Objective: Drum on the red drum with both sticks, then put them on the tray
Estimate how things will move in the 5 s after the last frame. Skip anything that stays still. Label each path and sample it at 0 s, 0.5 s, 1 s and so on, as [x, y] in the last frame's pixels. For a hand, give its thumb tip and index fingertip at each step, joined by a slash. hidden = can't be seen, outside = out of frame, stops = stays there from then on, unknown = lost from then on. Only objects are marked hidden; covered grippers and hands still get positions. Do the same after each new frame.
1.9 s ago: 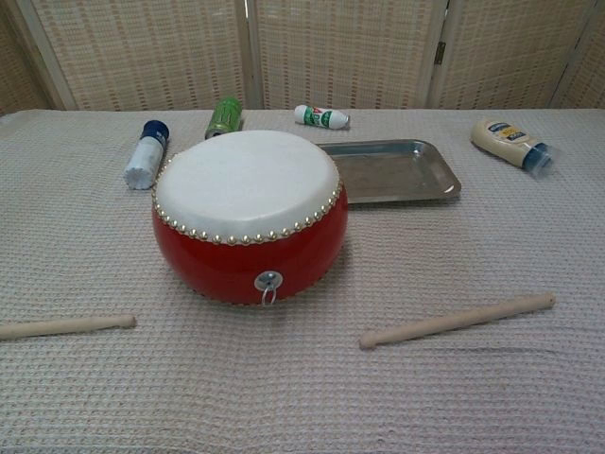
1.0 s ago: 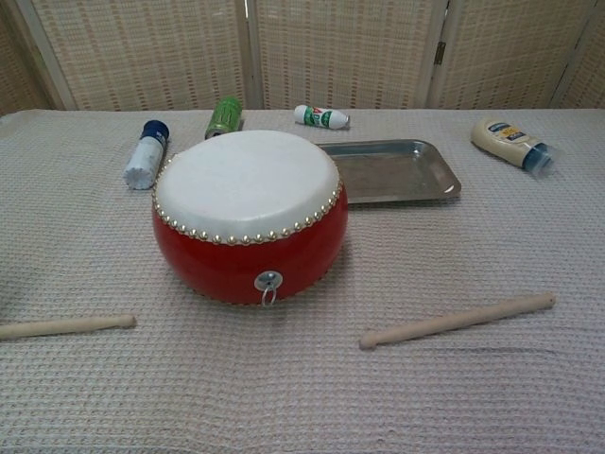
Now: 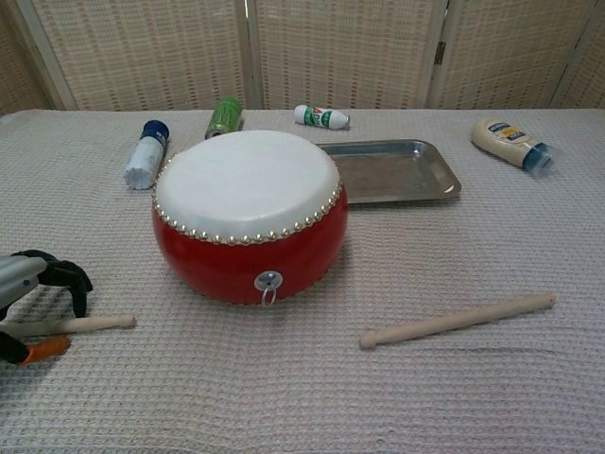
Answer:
wooden drumstick: [40, 328] [37, 302] [18, 243] [2, 221] [0, 240] [0, 248] [0, 249] [0, 259] [0, 271] [0, 267] [0, 238]
left robot hand: [67, 342]/[79, 314] [64, 308]/[69, 284] [25, 211]/[27, 211] [0, 165]/[1, 177] [0, 179]/[0, 189] [5, 196]/[3, 196] [25, 224]/[16, 217] [45, 250]/[29, 244] [61, 261]/[31, 260] [59, 260]/[26, 265] [43, 249]/[13, 257]

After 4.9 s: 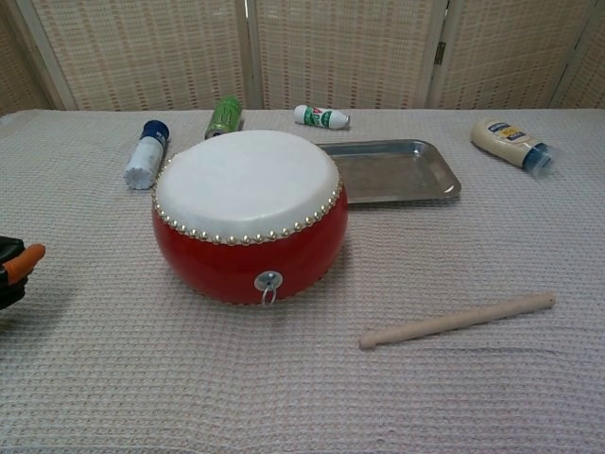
wooden drumstick: [0, 248] [0, 198] [0, 170] [0, 177] [0, 180] [0, 173] [0, 178] [0, 184] [0, 190] [0, 198] [0, 204]
wooden drumstick: [458, 321] [458, 321] [458, 321] [459, 321] [459, 312] [456, 234] [486, 181] [489, 186] [489, 191] [487, 193] [480, 203]
right robot hand: outside outside [518, 331]/[488, 301] [450, 340]/[423, 311] [436, 338]/[425, 321] [441, 237]/[439, 213] [485, 158]/[483, 147] [493, 156]/[479, 146] [483, 181]/[468, 170] [469, 208]/[463, 197] [452, 233]/[468, 227]

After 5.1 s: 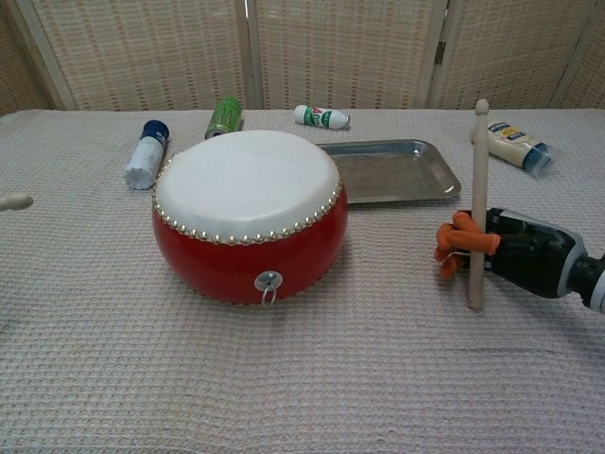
wooden drumstick: [0, 205] [0, 206] [0, 197] [27, 146] [85, 130] [110, 136] [109, 129] [116, 147] [115, 137] [120, 142] [124, 144]
wooden drumstick: [479, 205] [494, 207] [501, 176] [470, 134] [391, 108] [352, 105] [365, 112] [367, 92] [374, 113] [376, 100] [368, 104]
left robot hand: outside outside outside [61, 150]/[24, 144] [101, 152]/[68, 144] [120, 156]/[92, 149] [118, 150]/[89, 143] [124, 167]/[95, 160] [123, 158]/[93, 151] [126, 161]/[98, 155] [129, 162]/[101, 156]
right robot hand: [449, 237]/[470, 233] [452, 213]/[490, 218] [456, 192]/[508, 191] [442, 166]/[489, 152] [386, 139]/[418, 120] [354, 133]/[379, 115] [362, 141]/[388, 123] [360, 123]/[389, 107] [368, 140]/[396, 126] [371, 130]/[401, 114] [363, 135]/[392, 119]

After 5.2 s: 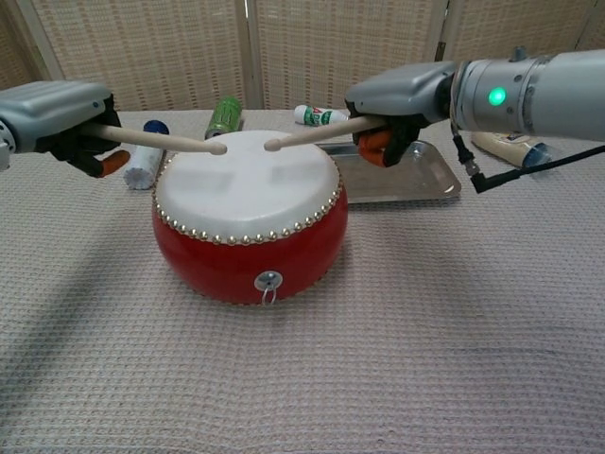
wooden drumstick: [123, 135] [124, 127] [124, 151] [122, 131] [123, 140] [101, 101] [81, 114] [57, 110] [36, 100] [35, 98] [62, 98]
wooden drumstick: [364, 123] [372, 113] [356, 99] [372, 120] [366, 112] [371, 124] [396, 98] [430, 100] [396, 143] [363, 176] [364, 178]
left robot hand: [128, 155]/[98, 149] [127, 145]/[97, 138] [127, 169]/[100, 163] [126, 150]/[98, 144] [126, 159]/[98, 153] [105, 123]/[74, 116] [86, 137]/[54, 130] [65, 134]/[33, 128] [47, 126]/[14, 120] [44, 124]/[12, 117] [71, 123]/[37, 115]
right robot hand: [360, 151]/[388, 137] [367, 143]/[396, 129] [354, 130]/[384, 114] [370, 148]/[398, 133] [364, 141]/[393, 126] [368, 151]/[397, 137] [385, 128]/[416, 114] [418, 130]/[439, 115] [402, 168]/[400, 148] [389, 173]/[375, 151] [381, 143]/[353, 105]

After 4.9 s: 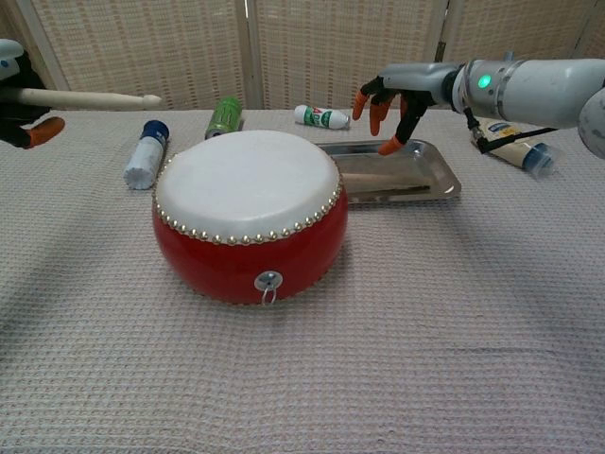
wooden drumstick: [53, 98] [99, 98] [141, 96] [173, 98] [186, 102] [193, 100] [196, 96] [202, 88] [207, 83] [205, 78] [196, 82]
left robot hand: [62, 123]/[28, 116] [104, 124]/[70, 112] [140, 124]/[109, 108] [167, 127]/[139, 111] [177, 129]/[151, 114] [183, 129]/[158, 114] [184, 130]/[159, 115] [185, 124]/[162, 113] [186, 119]/[168, 118] [185, 120]/[164, 117] [175, 133]/[168, 113]
right robot hand: [381, 151]/[355, 117] [382, 111]/[341, 54] [339, 103]/[296, 40] [265, 125]/[240, 77] [243, 137]/[230, 96] [224, 139]/[225, 102] [219, 124]/[229, 92] [223, 112]/[234, 85] [228, 104]/[240, 79] [231, 95]/[243, 70] [238, 84]/[248, 59]

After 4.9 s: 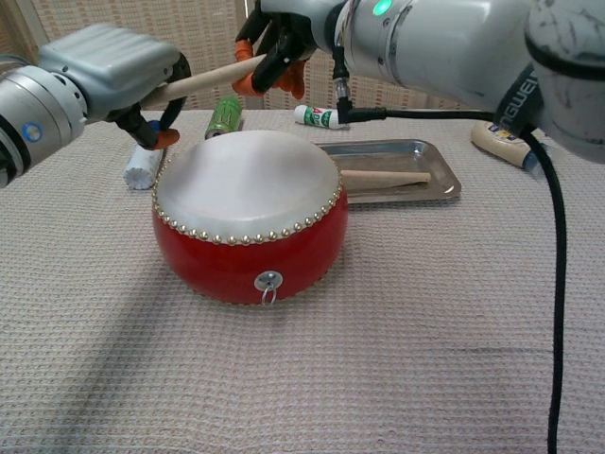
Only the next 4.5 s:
wooden drumstick: [194, 84] [204, 73] [223, 56] [274, 34] [379, 41] [405, 73] [382, 120] [371, 154] [373, 158] [363, 161]
left robot hand: [178, 135]/[164, 126] [165, 126]/[184, 64] [151, 124]/[178, 39] [127, 117]/[151, 32] [99, 119]/[121, 33] [78, 113]/[97, 24] [72, 114]/[89, 25] [65, 117]/[84, 28] [62, 117]/[81, 25] [50, 113]/[68, 17]
right robot hand: [235, 86]/[246, 61] [249, 78]/[259, 54] [275, 57]/[284, 33] [337, 31]/[347, 5] [423, 46]/[434, 24] [440, 103]/[451, 87] [421, 146]/[429, 133] [404, 162]/[407, 147] [405, 159]/[409, 142] [434, 134]/[429, 113]

